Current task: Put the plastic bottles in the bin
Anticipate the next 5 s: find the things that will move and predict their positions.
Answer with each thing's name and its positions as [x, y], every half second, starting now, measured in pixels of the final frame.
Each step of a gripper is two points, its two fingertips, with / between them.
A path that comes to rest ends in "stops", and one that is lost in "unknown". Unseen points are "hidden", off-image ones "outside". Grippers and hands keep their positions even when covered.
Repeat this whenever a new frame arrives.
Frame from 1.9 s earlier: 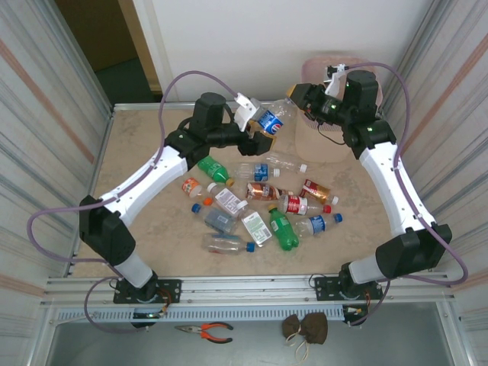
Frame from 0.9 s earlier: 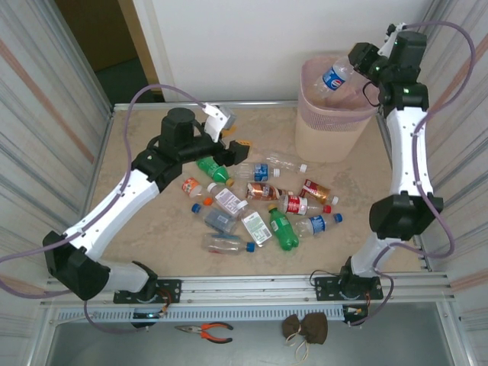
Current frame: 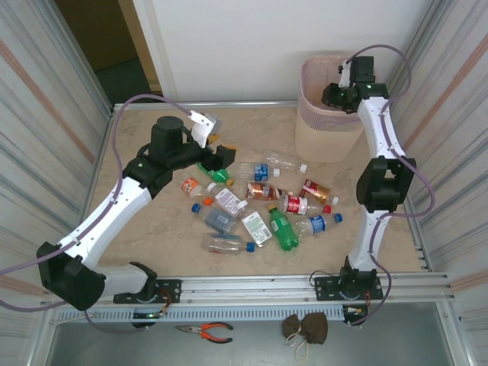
clear bottle with orange cap and label: [194, 189] [194, 189] [194, 189] [194, 189] [194, 189] [194, 188] [191, 185] [189, 181] [199, 166] [212, 149] [223, 135]
robot's left gripper: [221, 137]/[237, 150] [214, 139]/[230, 150] [210, 143]/[227, 152] [198, 152]/[216, 153] [178, 178]/[195, 166] [181, 189]/[194, 172] [187, 190]/[196, 176] [183, 184]/[191, 172] [175, 150]/[184, 142] [198, 125]/[205, 127] [226, 123]/[229, 135]
robot's right gripper: [326, 98]/[333, 99] [318, 107]/[327, 108] [314, 106]/[331, 107] [324, 81]/[344, 82] [328, 83]/[350, 84] [328, 93]/[350, 94] [331, 95]/[354, 96] [333, 93]/[357, 95] [315, 103]/[336, 103] [268, 117]/[283, 109] [238, 143]/[246, 124]

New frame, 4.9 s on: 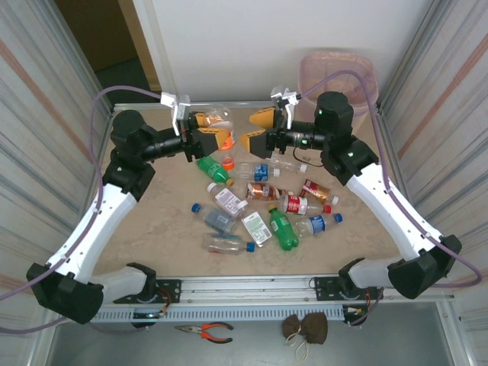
clear bottle with orange cap and label: [222, 135] [226, 136] [230, 136] [235, 134] [293, 92] [335, 68] [338, 75] hidden hidden hidden hidden
robot's left gripper: [223, 123]/[227, 134] [235, 125]/[237, 139] [235, 125]/[237, 139] [225, 115]/[233, 137] [211, 116]/[223, 135] [209, 122]/[223, 137] [202, 132]/[216, 143] [201, 141]/[214, 149] [201, 142]/[214, 150] [200, 145]/[214, 151] [198, 156]/[211, 157]
robot's right gripper: [242, 137]/[251, 120] [230, 154]/[234, 133] [229, 151]/[232, 137] [231, 147]/[234, 135] [282, 99]/[291, 94] [332, 67]/[344, 69] [327, 79]/[338, 81] [321, 107]/[332, 108] [319, 123]/[331, 123] [318, 123]/[337, 123] [324, 109]/[346, 108]

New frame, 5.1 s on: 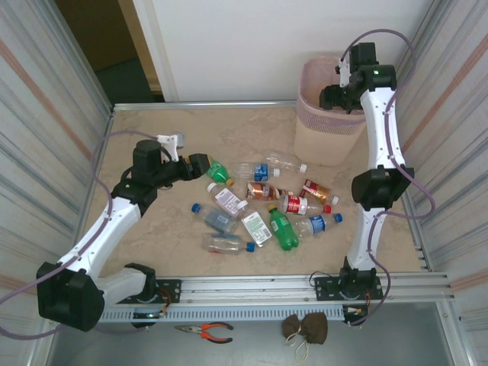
blue-capped bottle with grey-blue label: [216, 219] [216, 219] [216, 219] [216, 219] [216, 219] [211, 213] [206, 196] [210, 170] [213, 157] stops
robot's left gripper: [197, 161]/[210, 160] [188, 193]/[200, 182] [189, 217]/[198, 204] [195, 212]/[200, 202] [195, 212]/[200, 203] [191, 207]/[194, 200] [184, 178]/[188, 173] [193, 140]/[198, 139] [192, 127]/[197, 128] stops
robot's right gripper: [325, 105]/[347, 104] [316, 92]/[341, 89] [310, 98]/[334, 94] [307, 101]/[332, 96] [309, 103]/[334, 99] [312, 102]/[338, 97] [293, 112]/[315, 105] [255, 137]/[269, 123] [220, 156]/[232, 138] [207, 158]/[218, 141] [206, 158]/[214, 145]

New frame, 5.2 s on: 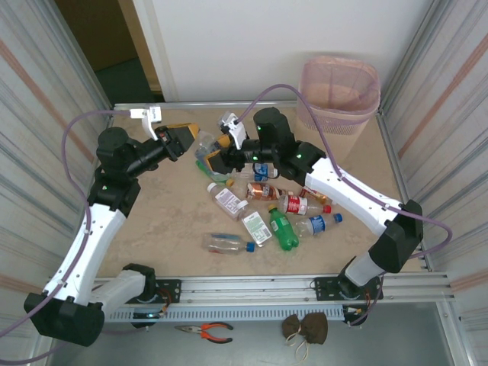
blue-capped bottle with grey-blue label: [213, 153] [225, 137] [288, 89] [342, 72] [347, 88] hidden hidden hidden hidden [345, 120] hidden
robot's left gripper: [192, 126]/[197, 128] [182, 124]/[194, 128] [181, 124]/[193, 128] [181, 124]/[194, 128] [182, 125]/[194, 129] [181, 126]/[194, 130] [181, 127]/[194, 130] [183, 131]/[195, 133] [193, 143]/[206, 141] [200, 163]/[213, 157] [196, 167]/[210, 154]
robot's right gripper: [206, 158]/[213, 146] [216, 145]/[224, 135] [289, 88]/[302, 84] [339, 70]/[352, 71] [341, 96]/[353, 97] [343, 120]/[356, 120] [338, 125]/[359, 125] [341, 112]/[364, 112] [343, 93]/[369, 93] [345, 92]/[373, 91] [344, 99]/[373, 98]

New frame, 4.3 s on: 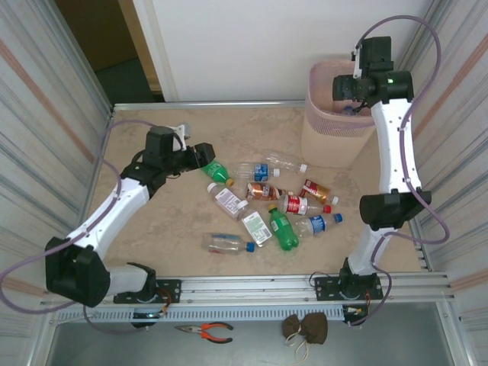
green bottle with yellow cap: [214, 169] [214, 169] [214, 169] [212, 164] [208, 155] [208, 142] [215, 126] [225, 124] [230, 124] stops
robot's left gripper: [201, 155]/[214, 152] [198, 165]/[211, 156] [198, 170]/[212, 154] [203, 172]/[212, 160] [198, 165]/[206, 153] [191, 134]/[201, 125] [210, 114]/[218, 117] [221, 108]/[229, 117] [224, 108]/[232, 118] stops
robot's right gripper: [342, 90]/[369, 89] [346, 96]/[374, 95] [344, 100]/[373, 99] [346, 103]/[375, 102] [346, 102]/[375, 101] [318, 109]/[343, 106] [271, 117]/[288, 106] [237, 137]/[250, 117] [224, 138]/[235, 120] [224, 134]/[232, 120] [224, 133]/[232, 120]

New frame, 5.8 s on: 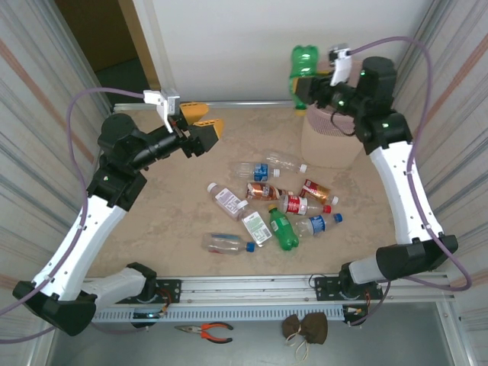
green bottle with yellow cap: [303, 78] [347, 72] [348, 91] [343, 103] hidden hidden [340, 115] stops
robot's left gripper: [208, 108]/[222, 123] [209, 111]/[224, 124] [211, 115]/[225, 126] [211, 118]/[225, 127] [211, 117]/[225, 127] [211, 118]/[225, 127] [209, 125]/[224, 131] [210, 164]/[226, 161] [193, 215]/[208, 202] [201, 248]/[212, 223] [213, 256]/[221, 232]
robot's right gripper: [296, 80]/[308, 76] [348, 66]/[361, 69] [340, 96]/[353, 98] [336, 117]/[348, 119] [330, 120]/[347, 122] [330, 115]/[351, 118] [337, 101]/[361, 103] [341, 91]/[368, 91] [343, 105]/[370, 107] [340, 107]/[367, 108] [337, 107]/[363, 107]

